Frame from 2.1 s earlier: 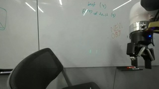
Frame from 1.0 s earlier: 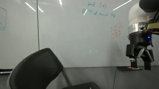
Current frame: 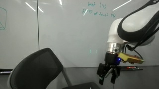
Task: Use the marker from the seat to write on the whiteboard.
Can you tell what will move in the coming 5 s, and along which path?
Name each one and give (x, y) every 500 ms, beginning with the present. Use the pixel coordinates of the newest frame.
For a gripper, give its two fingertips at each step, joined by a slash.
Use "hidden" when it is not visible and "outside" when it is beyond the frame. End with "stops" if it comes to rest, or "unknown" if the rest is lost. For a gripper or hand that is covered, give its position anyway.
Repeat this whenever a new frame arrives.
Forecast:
gripper: (112, 83)/(102, 84) (100, 83)/(91, 86) (97, 80)/(88, 83) (97, 81)/(88, 84) (99, 86)/outside outside outside outside outside outside outside

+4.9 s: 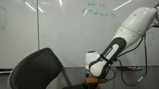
white whiteboard marker: hidden (92, 83) (95, 69) (96, 60) (96, 55) (93, 54) (92, 54) stops
gripper: outside (92, 82)/(90, 83) (96, 69)/(94, 69) (98, 59)/(96, 59) (97, 56)/(95, 56) (94, 56)/(92, 56) (93, 55)/(91, 55) (92, 54)/(91, 54) (92, 55)/(90, 55) (92, 57)/(90, 57) (91, 55)/(90, 55)

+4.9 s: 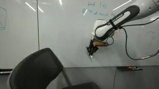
white whiteboard marker: (90, 54) (92, 54) (94, 54) (95, 53) (95, 54) (94, 55) (94, 55) (94, 54) (93, 58) (92, 61) (92, 63)
gripper: (91, 55)/(90, 55) (93, 56)/(91, 56) (96, 55)/(94, 55) (97, 55)/(95, 55) (96, 55)/(94, 56) (96, 57)/(94, 57) (96, 57)/(94, 57) (95, 55)/(94, 55) (94, 57)/(93, 57) (92, 62)/(91, 62) (93, 63)/(91, 63)

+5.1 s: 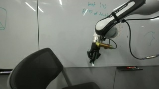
white whiteboard marker: (92, 63) (89, 65) (88, 62) (87, 61) (87, 61) (88, 62) (89, 62) (91, 62) (93, 60) (93, 62) (95, 70)
gripper: (93, 63)/(91, 63) (90, 66)/(88, 66) (89, 63)/(87, 63) (88, 62)/(87, 62) (88, 62)/(87, 62) (89, 63)/(87, 63) (90, 63)/(89, 64) (92, 63)/(91, 64) (94, 61)/(93, 61) (94, 62)/(93, 62) (98, 65)/(97, 65)

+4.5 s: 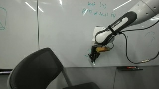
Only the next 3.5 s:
white whiteboard marker: (93, 62) (96, 71) (98, 80) hidden hidden hidden hidden hidden
gripper: (94, 62)/(93, 62) (99, 65)/(97, 65) (98, 79)/(96, 78) outside outside outside outside outside

